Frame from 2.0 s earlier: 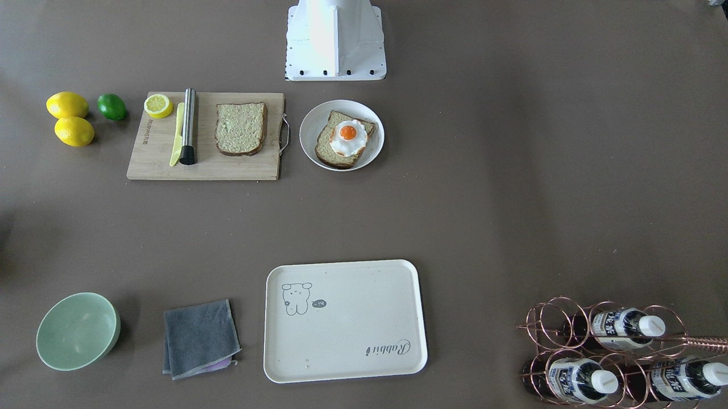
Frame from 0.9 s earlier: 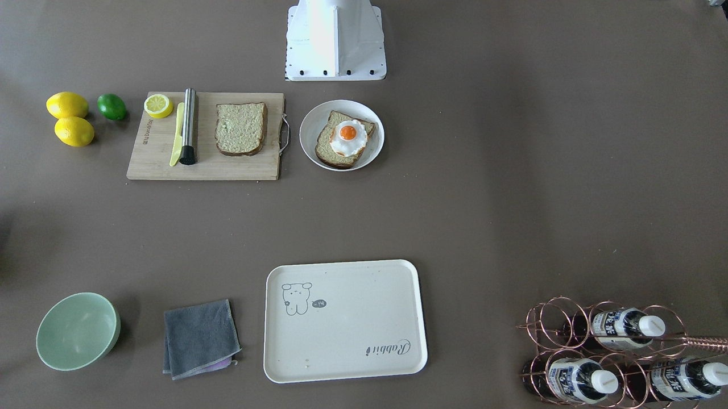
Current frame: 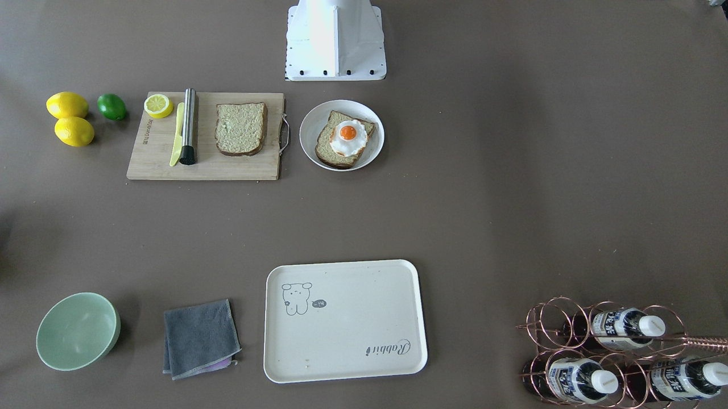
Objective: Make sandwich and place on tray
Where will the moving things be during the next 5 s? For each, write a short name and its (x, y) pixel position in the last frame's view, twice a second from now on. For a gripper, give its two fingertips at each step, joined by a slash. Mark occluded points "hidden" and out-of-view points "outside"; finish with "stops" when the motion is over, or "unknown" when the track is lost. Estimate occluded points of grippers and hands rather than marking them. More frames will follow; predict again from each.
robot's left gripper: outside outside outside outside outside outside/(727, 133) outside/(709, 130) (710, 144)/(677, 130) (651, 144)/(625, 132) (580, 141)/(554, 129) (521, 134)/(495, 122)
robot's right gripper: outside outside outside outside outside outside outside outside (28, 144)/outside (83, 128)/(50, 144) (137, 118)/(108, 131)

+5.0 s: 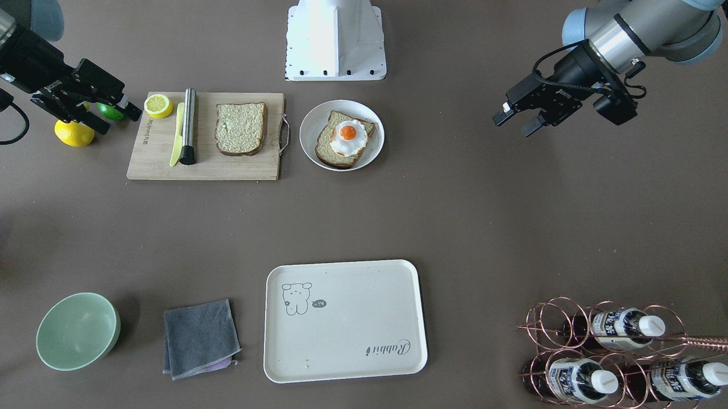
robot's left gripper: (521, 134)/(495, 122) (483, 113)/(457, 101) (462, 93)/(436, 77) (459, 92)/(433, 76) (460, 94)/(433, 79) (460, 97)/(434, 82) (461, 98)/(434, 85) (461, 99)/(435, 86) (461, 99)/(435, 86) (460, 103)/(434, 90) (460, 108)/(434, 95)
robot's right gripper: (137, 118)/(108, 131) (181, 119)/(152, 129) (200, 117)/(171, 126) (220, 114)/(190, 122) (224, 114)/(195, 120) (228, 122)/(202, 126) (229, 125)/(204, 129) (231, 125)/(206, 129) (229, 129)/(216, 131) (224, 132)/(223, 132) (221, 127)/(220, 128)

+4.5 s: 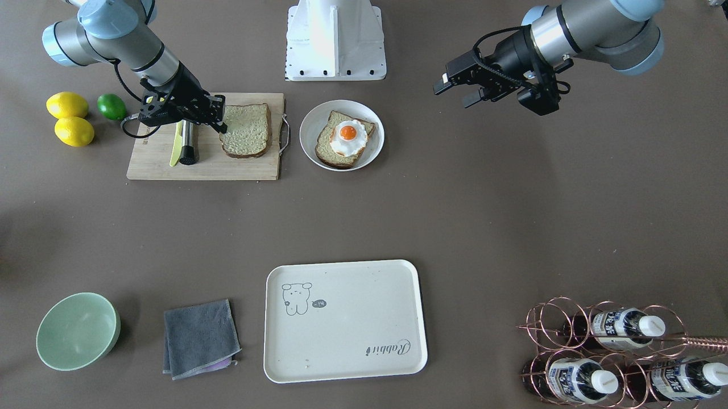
plain bread slice: (246, 130) (251, 129) (259, 128) (294, 127) (325, 126) (337, 125) (340, 126) (344, 126) stops
robot's right gripper: (224, 131)/(223, 132) (222, 127)/(220, 127) (245, 125)/(244, 125) (280, 124)/(279, 125) (306, 121)/(305, 121) (320, 118)/(319, 119) (325, 118)/(324, 119) (326, 122)/(324, 122) (329, 122)/(327, 122) (339, 117)/(313, 125) (333, 123)/(302, 132)

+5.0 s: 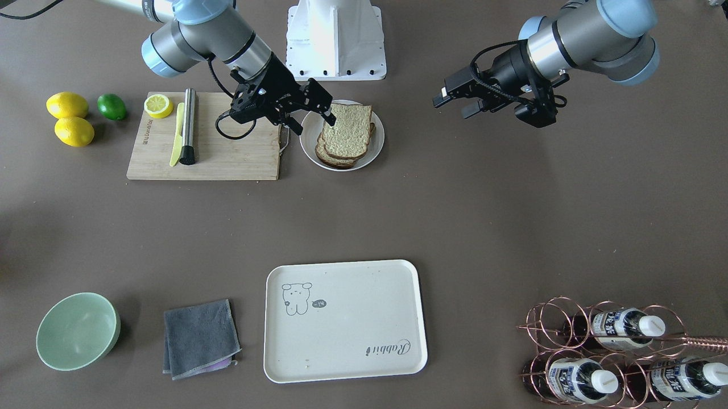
robot's left gripper: (460, 114)/(433, 103) (458, 114)/(431, 103) (442, 114)/(415, 102) (429, 103)/(401, 91) (408, 97)/(381, 85) (405, 108)/(377, 95) (409, 121)/(384, 110) (402, 127)/(382, 119) (389, 131)/(376, 127) (387, 134)/(375, 129) (382, 134)/(373, 131)
robot's right gripper: (333, 123)/(302, 132) (308, 138)/(278, 145) (283, 147)/(253, 153) (267, 123)/(236, 133) (257, 114)/(226, 128) (253, 116)/(222, 129) (253, 118)/(222, 132) stops

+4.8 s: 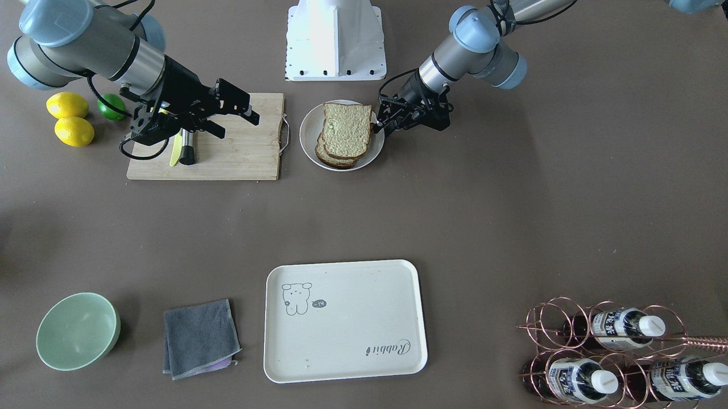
plain bread slice: (347, 131) (347, 129) (348, 128) (347, 135) (344, 150) (341, 166) (346, 204) (350, 240) (353, 263) (355, 281) (353, 289)
round white plate: (341, 135) (341, 134) (340, 133) (339, 141) (337, 157) (336, 173) (340, 211) (344, 248) (348, 271) (351, 289) (349, 297)
bread slice with fried egg: (345, 140) (344, 138) (343, 137) (341, 144) (340, 161) (338, 177) (343, 216) (349, 253) (353, 275) (356, 294) (354, 301)
robot's left gripper: (384, 134)/(373, 130) (377, 133)/(376, 132) (379, 134)/(377, 134) (375, 135)/(374, 135) (372, 141)/(371, 141) (378, 165)/(377, 165) (383, 204)/(382, 204) (386, 223)/(385, 223) (386, 238)/(384, 238) (389, 259)/(388, 260) (385, 278)/(384, 279)
robot's right gripper: (256, 121)/(225, 134) (256, 122)/(225, 135) (256, 122)/(225, 135) (257, 122)/(226, 135) (255, 129)/(223, 141) (256, 127)/(224, 140) (256, 127)/(224, 140) (249, 146)/(216, 158) (239, 167)/(205, 179) (238, 183)/(206, 192) (250, 204)/(218, 210)

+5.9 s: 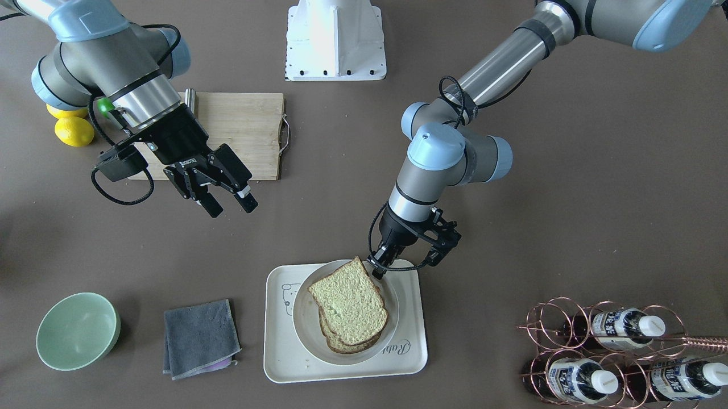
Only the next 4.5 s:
robot's left gripper: (376, 273)/(375, 274) (384, 271)/(373, 280) (399, 267)/(373, 287) (415, 256)/(389, 273) (431, 222)/(404, 237) (463, 197)/(435, 209) (541, 189)/(505, 198) (670, 179)/(626, 189) outside/(682, 163) outside/(702, 130)
robot's right gripper: (251, 209)/(219, 214) (251, 208)/(220, 214) (251, 208)/(220, 213) (248, 206)/(218, 211) (228, 207)/(197, 213) (178, 218)/(146, 223) (74, 229)/(33, 234) outside outside outside

